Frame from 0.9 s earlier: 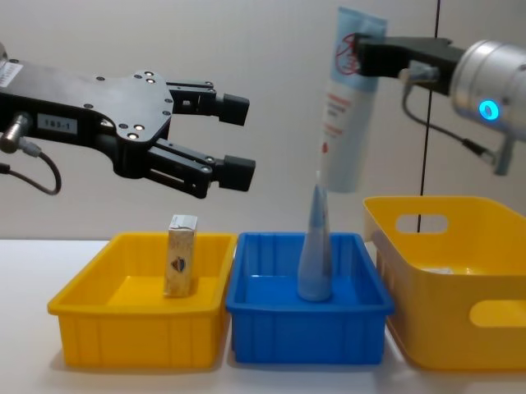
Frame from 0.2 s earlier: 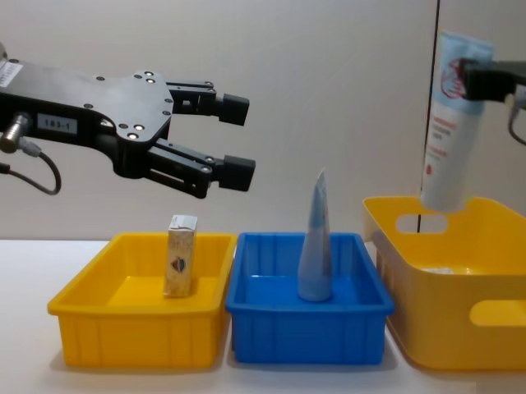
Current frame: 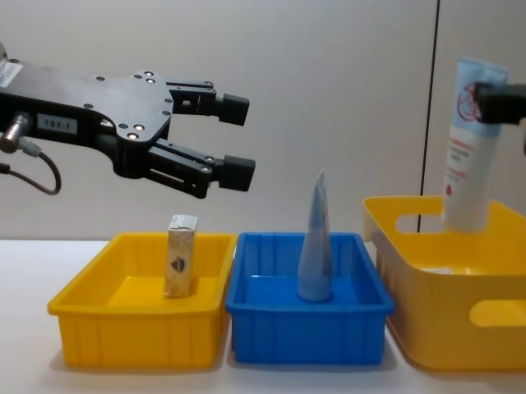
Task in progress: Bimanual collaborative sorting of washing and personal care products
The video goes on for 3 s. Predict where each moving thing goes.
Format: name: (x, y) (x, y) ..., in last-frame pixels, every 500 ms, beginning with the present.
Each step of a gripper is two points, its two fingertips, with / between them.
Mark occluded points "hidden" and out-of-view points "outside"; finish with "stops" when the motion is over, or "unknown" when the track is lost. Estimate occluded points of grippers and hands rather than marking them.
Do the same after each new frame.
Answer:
white and light blue tube: (473, 145) (482, 186) (491, 227) (503, 253) (517, 268) (514, 274) (513, 275)
right gripper: (480, 108)/(475, 94) (485, 149)/(480, 135) (491, 190)/(485, 176) (500, 184)/(473, 175) (511, 148)/(451, 144) (514, 68)/(439, 62) (512, 10)/(435, 9)

